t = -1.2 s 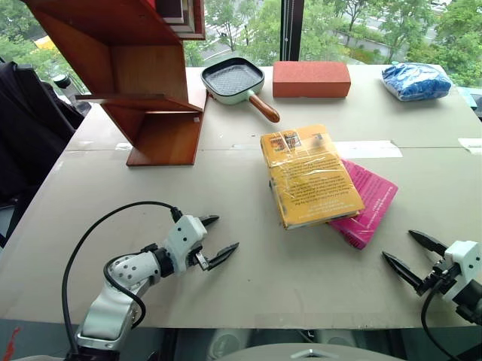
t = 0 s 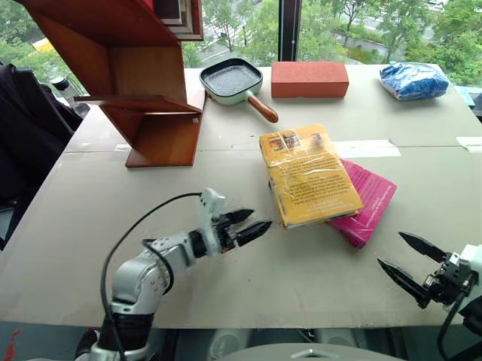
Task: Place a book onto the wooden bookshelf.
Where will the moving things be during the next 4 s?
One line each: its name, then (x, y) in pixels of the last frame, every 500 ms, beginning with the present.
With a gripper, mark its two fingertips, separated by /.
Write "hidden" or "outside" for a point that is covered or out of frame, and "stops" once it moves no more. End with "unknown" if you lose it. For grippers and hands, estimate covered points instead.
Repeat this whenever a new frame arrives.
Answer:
yellow book: (310, 177) (310, 177) (309, 134) (301, 60) (219, 67) (137, 75) (109, 80) (111, 83) (112, 86)
left gripper: (254, 211)/(273, 221) (281, 208)/(293, 206) (282, 187)/(291, 183) (248, 132)/(256, 133) (165, 107)/(174, 111) (83, 82)/(92, 89) (55, 81)/(74, 97) (55, 83)/(92, 116) (100, 102)/(138, 139)
right gripper: (377, 258)/(398, 232) (369, 254)/(390, 222) (361, 236)/(383, 202) (353, 201)/(372, 166) (345, 180)/(363, 144) (338, 159)/(354, 123) (339, 160)/(355, 125) (343, 169)/(358, 136) (347, 194)/(361, 162)

